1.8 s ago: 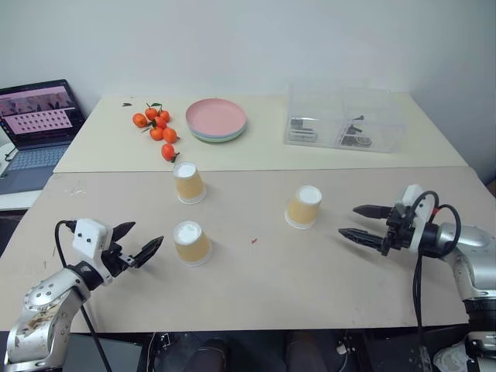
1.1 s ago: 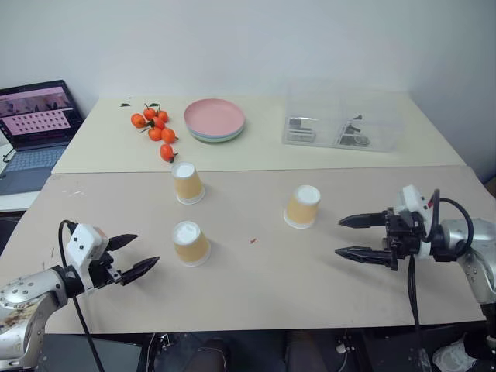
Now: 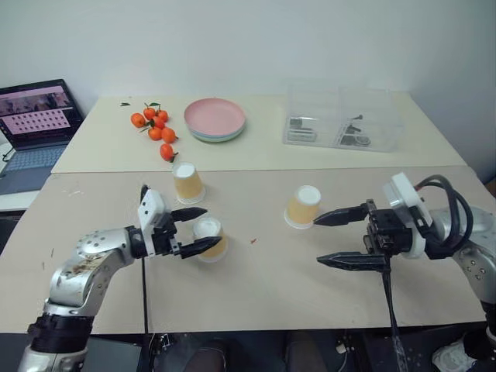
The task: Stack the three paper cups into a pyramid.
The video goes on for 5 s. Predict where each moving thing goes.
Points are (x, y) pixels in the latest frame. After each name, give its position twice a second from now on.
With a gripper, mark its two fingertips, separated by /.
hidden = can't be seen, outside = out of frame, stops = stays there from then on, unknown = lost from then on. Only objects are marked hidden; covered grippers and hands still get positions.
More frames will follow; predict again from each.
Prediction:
yellow paper cup: (210, 239) (215, 238) (227, 232) (259, 226) (267, 235) (268, 239) stops
yellow paper cup: (189, 183) (189, 183) (189, 183) (189, 183) (189, 183) (189, 183) (192, 182) (195, 182) (197, 181) (199, 181) (204, 181)
left gripper: (208, 211)/(222, 238) (216, 213)/(230, 237) (231, 211)/(245, 232) (264, 204)/(277, 228) (267, 199)/(280, 227) (232, 180)/(251, 203) (176, 190)/(204, 200) (162, 189)/(192, 194) (175, 178)/(203, 186) (188, 164)/(212, 174) (194, 164)/(215, 173)
right gripper: (313, 222)/(316, 259) (313, 218)/(315, 254) (312, 214)/(313, 250) (315, 214)/(314, 248) (322, 212)/(320, 246) (334, 205)/(330, 235) (333, 203)/(329, 231) (328, 194)/(323, 223) (324, 179)/(315, 209) (321, 167)/(309, 198) (322, 167)/(310, 197)

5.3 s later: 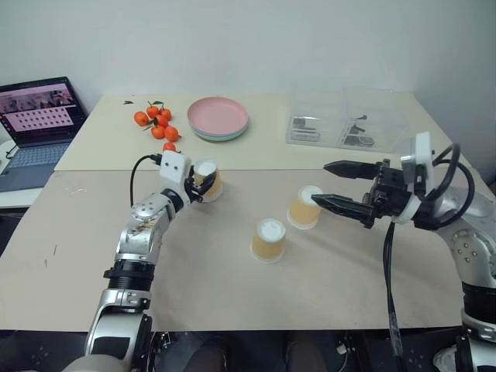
yellow paper cup: (207, 181) (221, 253) (233, 232) (235, 232) (234, 233) stops
yellow paper cup: (304, 207) (304, 207) (304, 207) (304, 207) (304, 207) (304, 207) (304, 207) (303, 207) (296, 196) (284, 170) (265, 169)
left gripper: (198, 165)/(216, 172) (220, 231)/(229, 256) (230, 212)/(242, 233) (236, 210)/(251, 241) (205, 173)/(222, 202) (216, 217)/(228, 253) (220, 213)/(231, 250) (218, 209)/(231, 245) (211, 207)/(226, 241) (201, 211)/(217, 242) (200, 213)/(217, 242)
right gripper: (323, 167)/(311, 196) (325, 166)/(312, 195) (323, 166)/(312, 195) (324, 168)/(312, 197) (343, 170)/(326, 194) (329, 190)/(314, 211) (323, 191)/(308, 212) (316, 185)/(300, 206) (301, 172)/(286, 194) (289, 139)/(278, 166) (269, 135)/(259, 165)

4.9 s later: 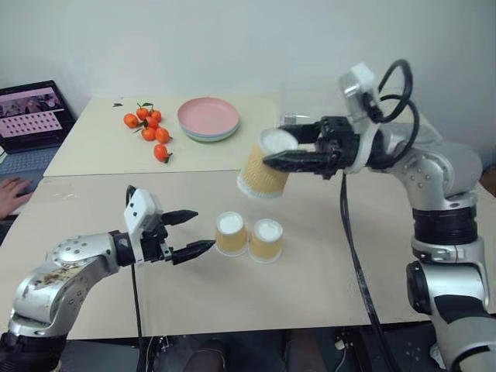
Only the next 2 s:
yellow paper cup: (267, 164) (255, 190) (245, 209) stops
left gripper: (198, 213)/(215, 242) (205, 212)/(221, 242) (208, 211)/(225, 242) (206, 205)/(223, 236) (195, 187)/(214, 212)
right gripper: (272, 129)/(262, 160) (257, 159)/(248, 189) (244, 179)/(237, 209) (252, 179)/(248, 209) (274, 182)/(280, 206)

